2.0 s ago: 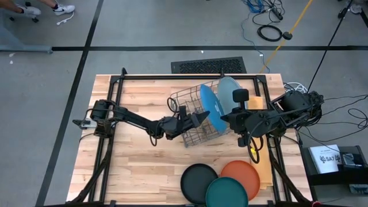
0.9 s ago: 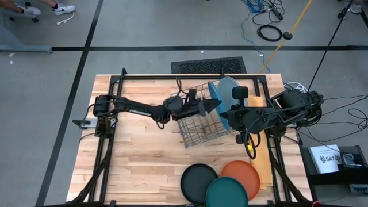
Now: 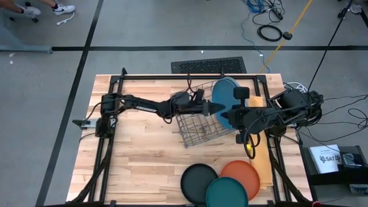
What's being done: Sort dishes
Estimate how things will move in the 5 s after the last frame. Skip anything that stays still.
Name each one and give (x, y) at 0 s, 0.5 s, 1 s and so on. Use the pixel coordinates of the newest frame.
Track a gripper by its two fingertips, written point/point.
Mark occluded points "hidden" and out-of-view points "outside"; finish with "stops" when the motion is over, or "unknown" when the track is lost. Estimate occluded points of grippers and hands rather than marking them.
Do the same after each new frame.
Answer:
teal plate: (227, 197) (227, 197) (227, 197) (227, 197) (227, 197) (226, 197) (224, 191) (216, 164) (203, 118) (201, 105) (200, 103)
robot's left gripper: (224, 105)/(225, 107) (202, 116)/(204, 125) (187, 127)/(189, 134) (182, 132)/(184, 139) (182, 131)/(184, 138) (182, 130)/(184, 137) (182, 130)/(184, 137) (182, 128)/(184, 135) (178, 114)/(182, 120) (175, 87)/(182, 94) (172, 92)/(178, 103)
robot's right gripper: (221, 115)/(221, 115) (228, 131)/(228, 131) (223, 172)/(223, 167) (226, 181)/(225, 173) (223, 184)/(221, 176) (220, 180)/(219, 177) (219, 175)/(219, 174) (214, 151)/(214, 151) (220, 101)/(220, 101) (214, 98)/(214, 98) (218, 93)/(218, 93)

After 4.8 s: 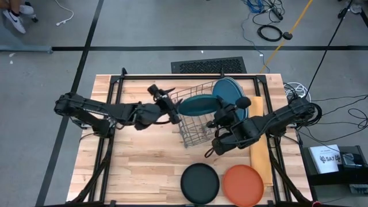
teal plate: (200, 105) (201, 99) (202, 102) (203, 106) (198, 109) (208, 108) (213, 112) stops
robot's left gripper: (176, 88)/(183, 98) (177, 95)/(182, 107) (181, 93)/(182, 95) (185, 92)/(185, 93) (195, 102)/(194, 102) (211, 100)/(211, 100) (214, 104)/(214, 104) (215, 106)/(214, 108) (216, 102)/(214, 106) (213, 95)/(211, 99) (214, 94)/(212, 98)
robot's right gripper: (216, 95)/(216, 95) (218, 91)/(218, 91) (217, 92)/(217, 92) (214, 102)/(218, 98) (218, 126)/(222, 114) (227, 124)/(231, 112) stops

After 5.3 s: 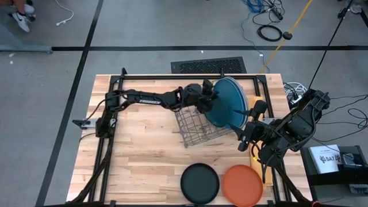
robot's left gripper: (219, 92)/(217, 96) (223, 101)/(223, 101) (226, 102)/(225, 102) (224, 98)/(224, 98) (225, 97)/(225, 98) (223, 96)/(223, 96) (223, 96)/(222, 99) (224, 89)/(223, 94) (222, 88)/(221, 94) (215, 91)/(214, 97) (212, 109)/(210, 116)

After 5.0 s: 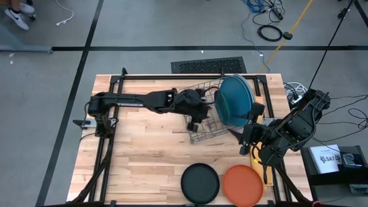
black plate: (200, 184) (200, 184) (200, 184) (200, 184) (200, 184) (198, 178) (199, 151) (206, 130) (214, 109) stops
robot's left gripper: (212, 109)/(210, 116) (191, 134)/(191, 141) (183, 161)/(186, 167) (186, 162)/(189, 168) (190, 167)/(192, 172) (194, 166)/(194, 166) (196, 138)/(196, 138) (207, 98)/(207, 98) (214, 107)/(214, 107) (216, 112)/(216, 112) (213, 105)/(213, 105)
robot's right gripper: (227, 127)/(231, 115) (224, 163)/(223, 150) (221, 174)/(219, 162) (223, 176)/(219, 164) (224, 176)/(219, 164) (224, 175)/(219, 164) (230, 160)/(226, 147) (236, 144)/(233, 131) (235, 141)/(233, 127) (233, 137)/(233, 123) (232, 132)/(233, 118)

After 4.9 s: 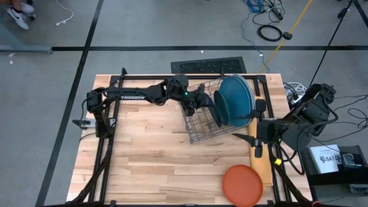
robot's left gripper: (213, 107)/(213, 107) (213, 104)/(213, 104) (213, 102)/(213, 102) (214, 104)/(213, 105) (216, 104)/(213, 108) (218, 97)/(216, 103) (211, 113)/(207, 121) (210, 150)/(208, 158) (224, 171)/(225, 178) stops
robot's right gripper: (232, 134)/(233, 119) (232, 129)/(233, 115) (231, 128)/(234, 113) (230, 124)/(232, 110) (230, 124)/(232, 110) (230, 124)/(232, 110) (230, 125)/(232, 110) (227, 136)/(226, 123) (229, 147)/(226, 133) (235, 159)/(231, 145) (235, 161)/(231, 146)

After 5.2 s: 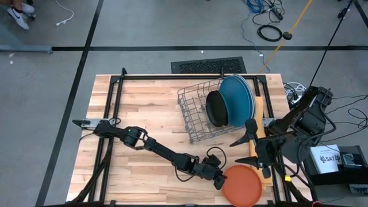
orange plate: (241, 186) (241, 186) (235, 188) (229, 184) (222, 175) (214, 177) (211, 181) (208, 185) (201, 175) (188, 152) (183, 123)
robot's left gripper: (223, 173)/(227, 178) (223, 169)/(226, 174) (226, 174)/(227, 174) (225, 164)/(225, 164) (220, 155)/(220, 155) (215, 157)/(215, 157) (212, 166)/(212, 166) (208, 169)/(208, 169) (198, 154)/(198, 155) (160, 130)/(164, 134) (152, 116)/(156, 119)
robot's right gripper: (235, 161)/(230, 147) (234, 162)/(230, 147) (232, 156)/(229, 142) (236, 157)/(233, 143) (235, 175)/(233, 162) (225, 174)/(228, 162) (219, 170)/(223, 160) (214, 167)/(215, 167) (211, 162)/(211, 162) (204, 144)/(204, 144) (204, 114)/(204, 114)

